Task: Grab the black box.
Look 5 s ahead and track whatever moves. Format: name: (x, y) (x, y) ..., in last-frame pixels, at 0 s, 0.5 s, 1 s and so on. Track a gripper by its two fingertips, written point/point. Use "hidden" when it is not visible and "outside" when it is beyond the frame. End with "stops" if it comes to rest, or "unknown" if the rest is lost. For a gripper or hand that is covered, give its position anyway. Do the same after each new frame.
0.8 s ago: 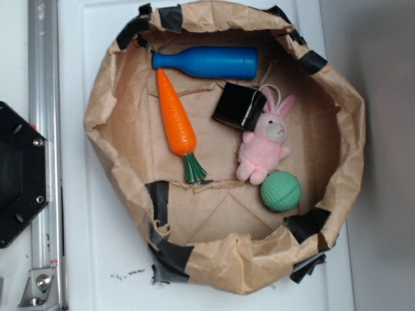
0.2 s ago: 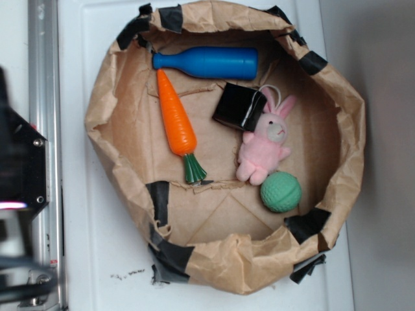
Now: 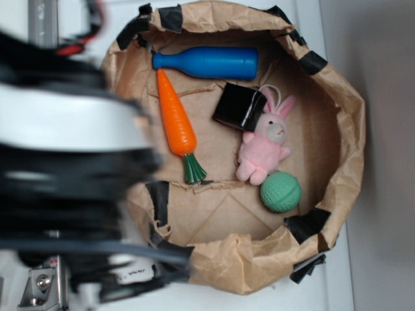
black box: (239, 106) (239, 106) (239, 106) hidden hidden (239, 106) (239, 106) (239, 105) (235, 104) (231, 102) (226, 100)
pink plush bunny: (265, 139) (265, 139) (265, 139) (265, 139) (265, 139) (265, 139) (265, 139) (264, 139) (258, 145) (250, 152) (242, 160)
robot gripper: (107, 178)/(148, 139) (160, 142)/(208, 109) (184, 119)/(236, 89) (191, 115)/(241, 85) (209, 110)/(258, 78) (210, 104)/(259, 73) (205, 99)/(254, 68) (215, 104)/(262, 77) (220, 109)/(266, 82) (220, 111)/(266, 85) (221, 114)/(265, 88)

